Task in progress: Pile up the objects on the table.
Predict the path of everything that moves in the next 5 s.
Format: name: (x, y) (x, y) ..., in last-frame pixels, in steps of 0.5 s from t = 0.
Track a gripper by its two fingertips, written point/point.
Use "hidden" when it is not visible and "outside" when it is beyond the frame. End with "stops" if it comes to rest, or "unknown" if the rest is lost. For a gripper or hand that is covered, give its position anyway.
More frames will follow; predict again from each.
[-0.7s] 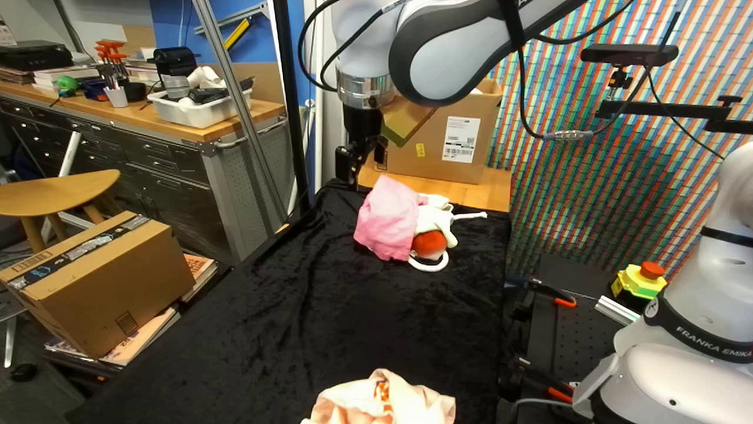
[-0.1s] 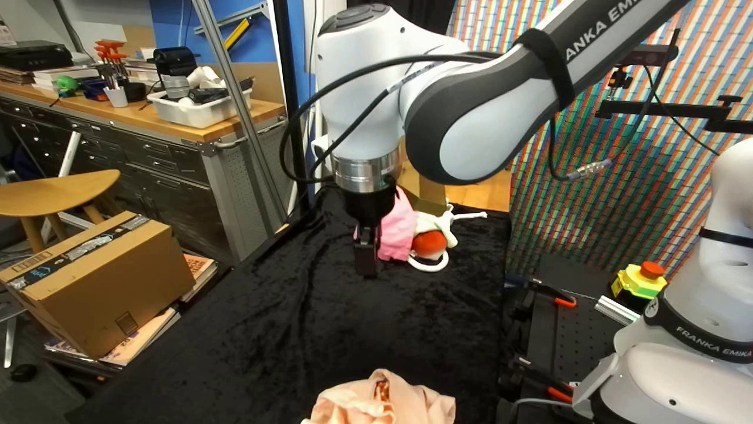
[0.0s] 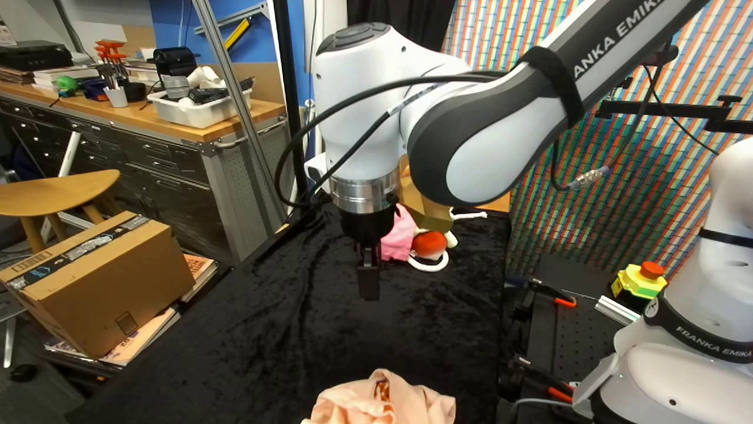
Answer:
peach cloth: (381, 410) (381, 410) (381, 410) (381, 410) (381, 410) (381, 410) (381, 410) (381, 410) (382, 412) (379, 403) (367, 367)
gripper: (371, 253)/(371, 295) (350, 327)/(359, 381) (345, 362)/(352, 421) (354, 374)/outside (364, 382)/outside (360, 392)/outside (373, 382)/outside (385, 379)/outside (386, 390)/outside (390, 388)/(388, 394) (387, 345)/(385, 350)

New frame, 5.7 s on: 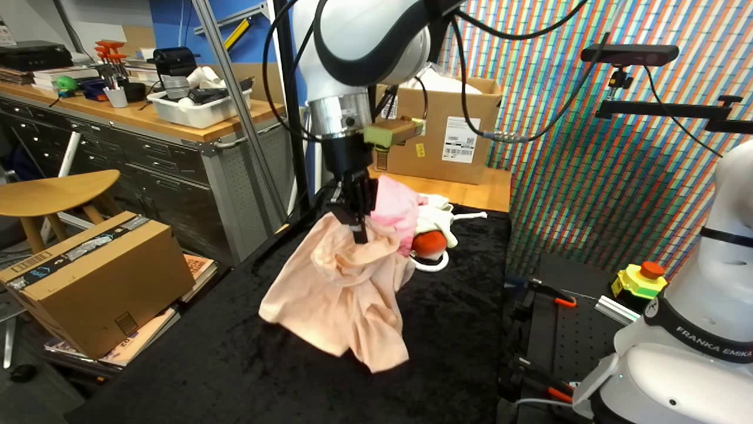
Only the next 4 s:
peach cloth: (344, 289) (365, 231) (385, 182) (393, 195) (400, 213) stops
gripper: (366, 239)/(363, 241) (380, 169)/(377, 170) (403, 140)/(400, 141) (429, 136)/(425, 138) (446, 138)/(424, 146) (448, 132)/(419, 148) (467, 125)/(446, 146) (511, 116)/(498, 137) (524, 110)/(514, 128)

